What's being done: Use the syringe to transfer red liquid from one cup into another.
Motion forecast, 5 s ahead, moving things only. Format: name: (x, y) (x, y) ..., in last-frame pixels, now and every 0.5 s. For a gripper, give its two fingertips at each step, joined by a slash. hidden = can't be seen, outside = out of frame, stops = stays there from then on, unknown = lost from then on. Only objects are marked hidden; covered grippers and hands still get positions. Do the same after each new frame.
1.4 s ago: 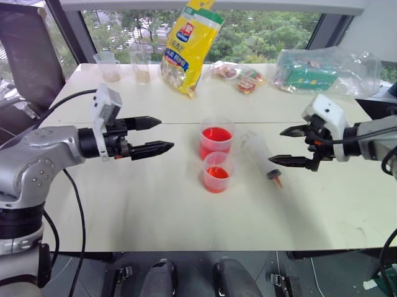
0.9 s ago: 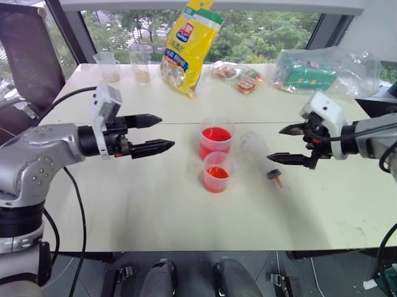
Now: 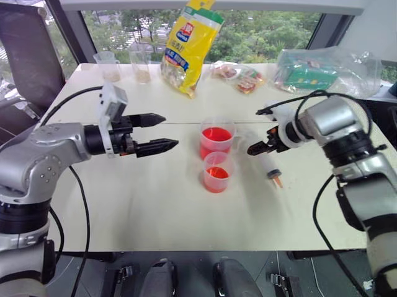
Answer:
clear plastic syringe: (262, 156) (264, 155) (273, 145) (244, 123) (216, 101) (212, 112) (211, 116) (212, 117) (213, 117) (213, 115) (215, 107)
left gripper: (166, 119)/(179, 142) (167, 118)/(180, 142) (166, 114)/(180, 138) (176, 101)/(190, 124) (185, 87)/(200, 110) (204, 80)/(217, 103) (213, 87)/(222, 101) (216, 90)/(222, 96) (218, 89)/(222, 92) (219, 84)/(223, 87) (212, 84)/(218, 92)
right gripper: (267, 139)/(247, 152) (265, 144)/(248, 154) (272, 134)/(258, 143) (247, 113)/(231, 121) (221, 92)/(203, 98) (217, 100)/(201, 109) (215, 104)/(199, 112) (216, 106)/(199, 114) (217, 106)/(200, 114) (218, 106)/(201, 114) (219, 100)/(203, 107)

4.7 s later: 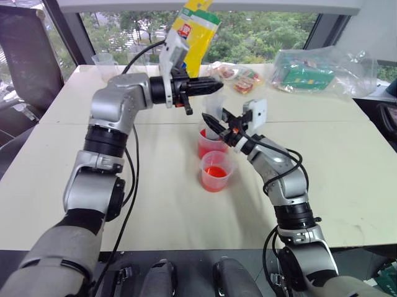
clear plastic syringe: (213, 114) (216, 101) (217, 102) (214, 126) (213, 132) (214, 133) (213, 133) (214, 132) (215, 132) (242, 138) (267, 153)
left gripper: (220, 81)/(224, 85) (204, 87)/(213, 100) (188, 89)/(201, 110) (184, 81)/(196, 103) (204, 82)/(213, 97) (215, 94)/(219, 98) (206, 93)/(211, 100) (187, 88)/(196, 102) (168, 83)/(180, 105) (169, 101)/(181, 124) (173, 114)/(186, 137)
right gripper: (218, 106)/(202, 113) (220, 95)/(204, 102) (220, 97)/(204, 105) (214, 120)/(201, 132) (213, 126)/(200, 139) (214, 125)/(200, 138) (213, 123)/(199, 136) (214, 121)/(200, 134) (215, 119)/(201, 132) (243, 125)/(229, 136) (270, 139)/(255, 149)

